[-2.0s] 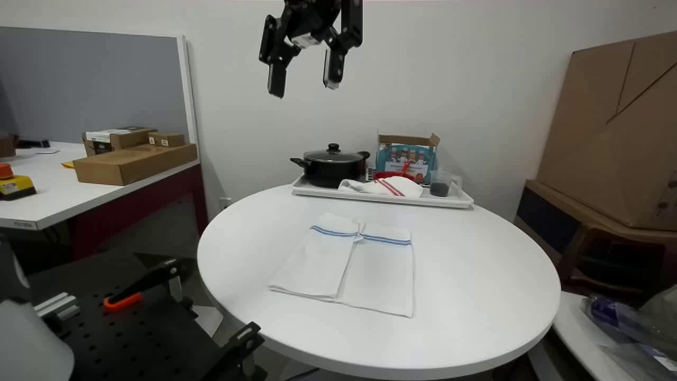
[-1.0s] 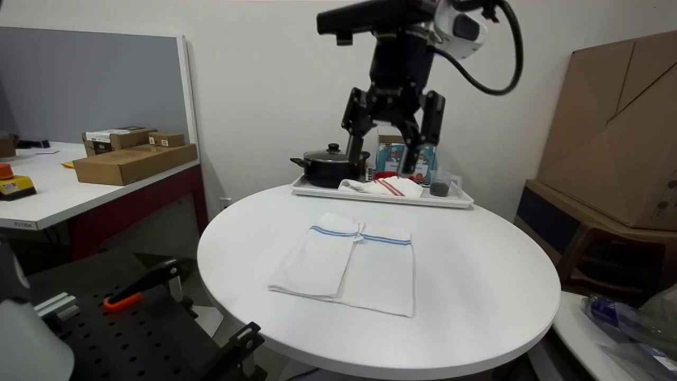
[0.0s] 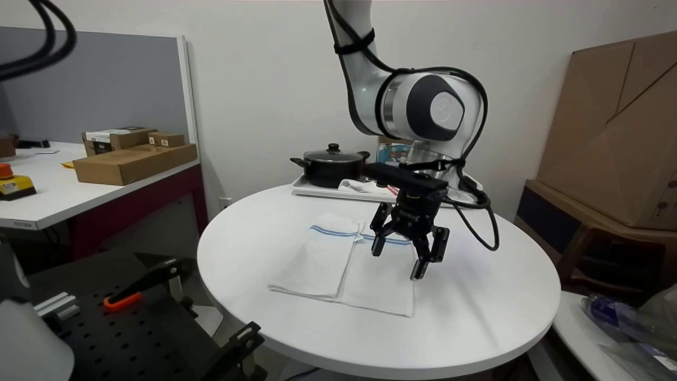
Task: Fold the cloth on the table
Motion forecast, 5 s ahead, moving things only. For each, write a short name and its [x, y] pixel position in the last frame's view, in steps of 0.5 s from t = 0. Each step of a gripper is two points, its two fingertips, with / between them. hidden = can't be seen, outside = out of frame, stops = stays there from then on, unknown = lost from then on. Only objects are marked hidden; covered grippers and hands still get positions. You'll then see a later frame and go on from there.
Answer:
white cloth with blue stripes: [348, 266] [348, 266] [348, 266] [349, 266] [349, 266] [352, 266] [351, 263] [343, 259] [324, 253] [311, 245] [297, 251]
gripper: [414, 279]/[378, 257] [413, 311]/[377, 284] [422, 319]/[385, 290] [421, 318]/[386, 291] [415, 313]/[396, 299] [406, 297]/[404, 296] [399, 254]/[397, 253] [350, 234]/[347, 232] [311, 229]/[309, 228] [291, 216]/[288, 215] [247, 265]/[235, 263]

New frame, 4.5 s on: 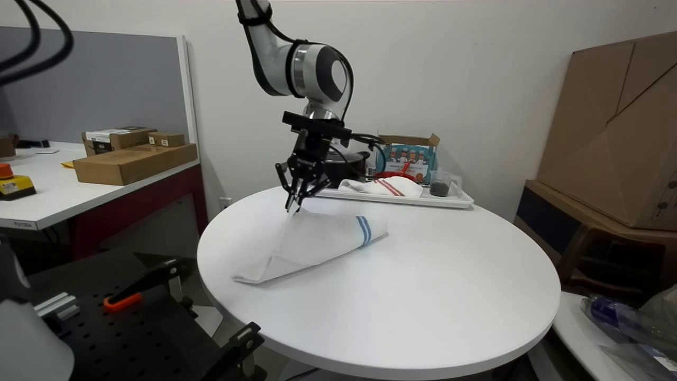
white cloth with blue stripes: [312, 244] [298, 251] [285, 257] [272, 264] stops
gripper: [294, 215]/[292, 214] [247, 262]/[236, 261] [296, 262]/[257, 264] [322, 239]/[276, 244] [309, 253]/[266, 258] [285, 265]/[242, 270] [274, 256]/[228, 255] [263, 250]/[220, 257] [272, 250]/[230, 262] [267, 264]/[220, 278] [261, 274]/[213, 288]

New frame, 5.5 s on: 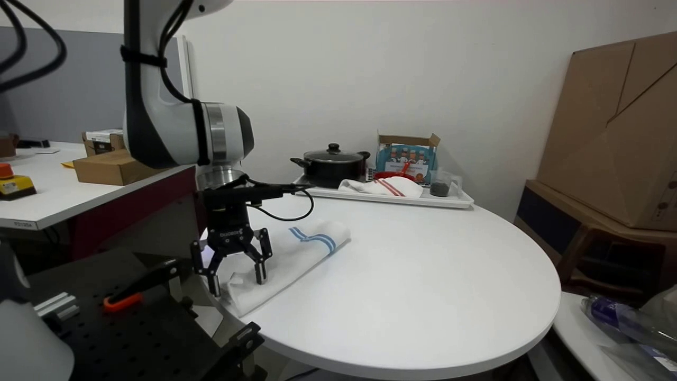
white cloth with blue stripes: [272, 264] [270, 262] [268, 261] [271, 245] [273, 215] [302, 208] [322, 214] [340, 218] [346, 214] [347, 214] [350, 224]
gripper: [261, 281]/[221, 294] [258, 286]/[244, 290] [249, 280]/[242, 282] [257, 245]/[250, 246] [279, 197]/[272, 197] [316, 181]/[309, 179] [340, 198]/[334, 197] [360, 199]/[355, 199] [367, 195]/[363, 194] [368, 195]/[364, 194] [370, 209]/[365, 208]

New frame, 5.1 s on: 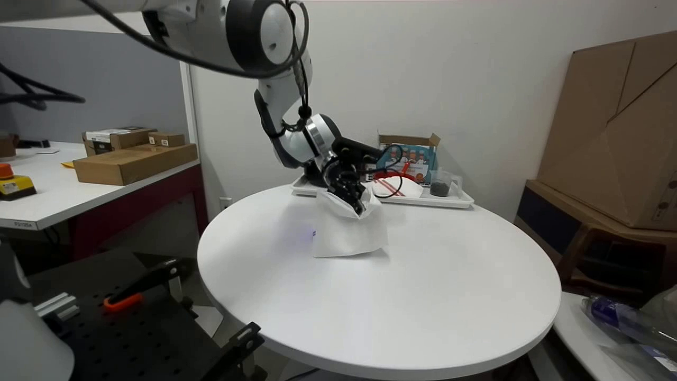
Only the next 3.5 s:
gripper: [370, 213]/[365, 212] [370, 223]/[363, 221] [373, 220]/[359, 217] [373, 220]/[359, 217] [369, 187]/[344, 188] [336, 134]/[302, 138] [350, 125]/[316, 132] [370, 126]/[341, 137]

